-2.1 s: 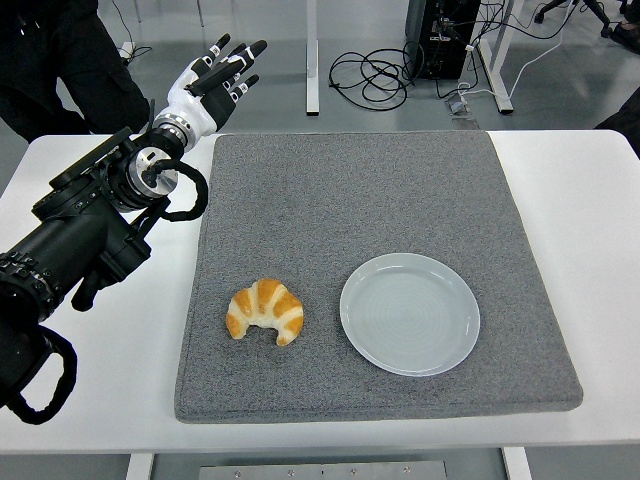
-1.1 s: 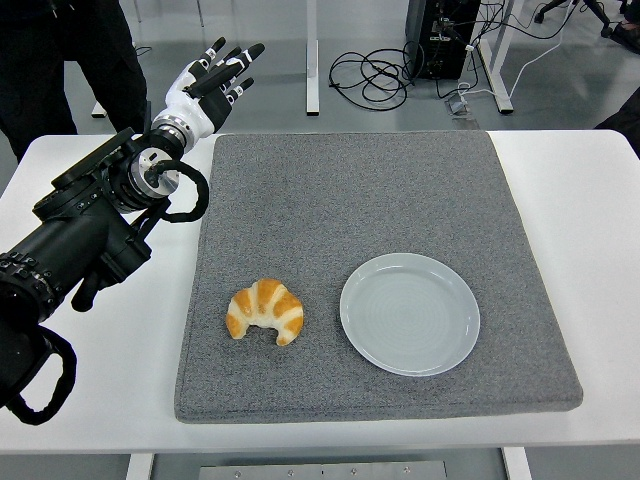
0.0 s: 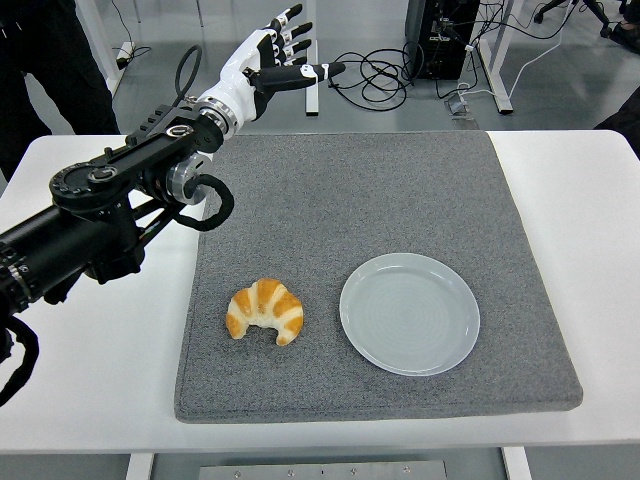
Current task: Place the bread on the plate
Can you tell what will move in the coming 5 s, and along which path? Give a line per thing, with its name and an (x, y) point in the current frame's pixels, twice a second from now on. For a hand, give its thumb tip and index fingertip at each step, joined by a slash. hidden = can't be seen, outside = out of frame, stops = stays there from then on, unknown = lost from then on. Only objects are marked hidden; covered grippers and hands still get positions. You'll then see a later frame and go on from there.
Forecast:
croissant bread: (265, 310) (265, 310) (265, 310) (265, 310) (265, 310) (265, 310) (265, 310) (265, 310) (267, 308) (269, 305) (269, 287)
white and black robot hand: (344, 67)/(301, 6) (347, 98)/(340, 10) (308, 184)/(355, 73) (280, 258)/(351, 167) (233, 317)/(314, 251) (250, 324)/(322, 250) (260, 344)/(330, 275) (266, 342)/(331, 274) (273, 337)/(326, 283) (280, 327)/(316, 296) (279, 308)/(309, 287)

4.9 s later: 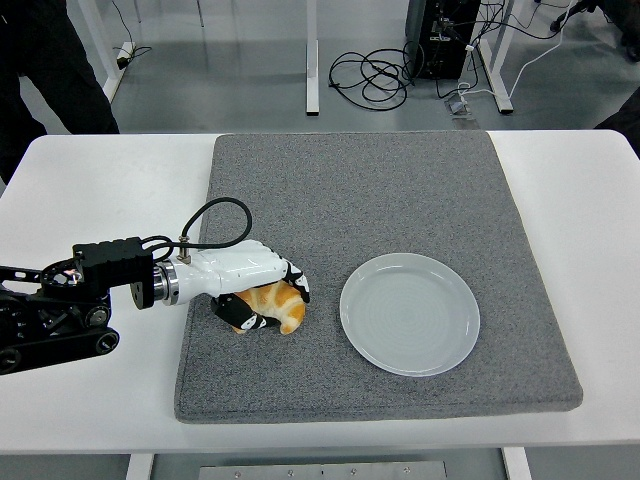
croissant bread: (268, 301) (271, 246) (274, 91) (287, 96) (438, 144) (494, 153) (458, 200) (415, 281) (394, 323) (394, 319) (398, 313)
white and black robot hand: (279, 322)/(308, 301) (278, 267)/(311, 246) (282, 115)/(321, 88) (295, 121)/(333, 94) (443, 165)/(490, 146) (498, 173)/(549, 157) (461, 217)/(505, 205) (419, 298)/(457, 287) (399, 338)/(435, 331) (399, 335)/(435, 325) (391, 336)/(470, 293)

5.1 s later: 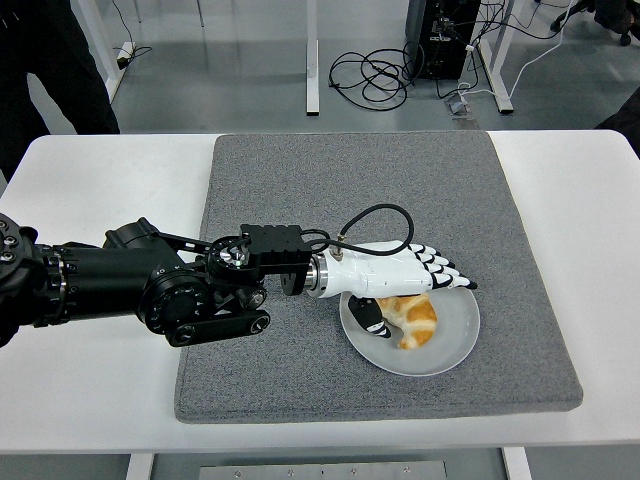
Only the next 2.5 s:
white and black robot hand: (390, 336)/(476, 287) (459, 278)/(547, 200) (490, 136)/(525, 20) (360, 33)/(312, 0) (298, 31)/(246, 1) (287, 39)/(237, 4)

